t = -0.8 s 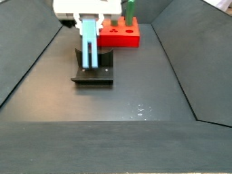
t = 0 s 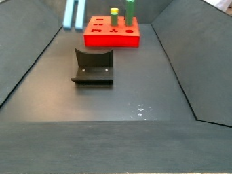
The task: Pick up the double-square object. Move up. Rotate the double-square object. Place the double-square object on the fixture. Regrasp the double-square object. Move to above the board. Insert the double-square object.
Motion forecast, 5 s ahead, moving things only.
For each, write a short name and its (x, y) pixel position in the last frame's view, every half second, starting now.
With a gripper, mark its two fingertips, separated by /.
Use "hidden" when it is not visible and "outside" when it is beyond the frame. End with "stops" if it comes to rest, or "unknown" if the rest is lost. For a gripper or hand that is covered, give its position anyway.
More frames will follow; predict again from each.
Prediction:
light blue double-square peg: (75, 7) hidden hidden hidden hidden hidden hidden hidden (98, 3) (94, 4) (94, 6)

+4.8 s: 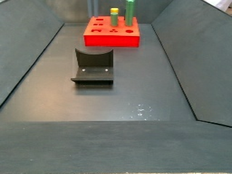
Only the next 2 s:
light blue double-square peg: (93, 5) (95, 8) (97, 10) stops
gripper: outside outside outside outside (91, 4)/(99, 4)

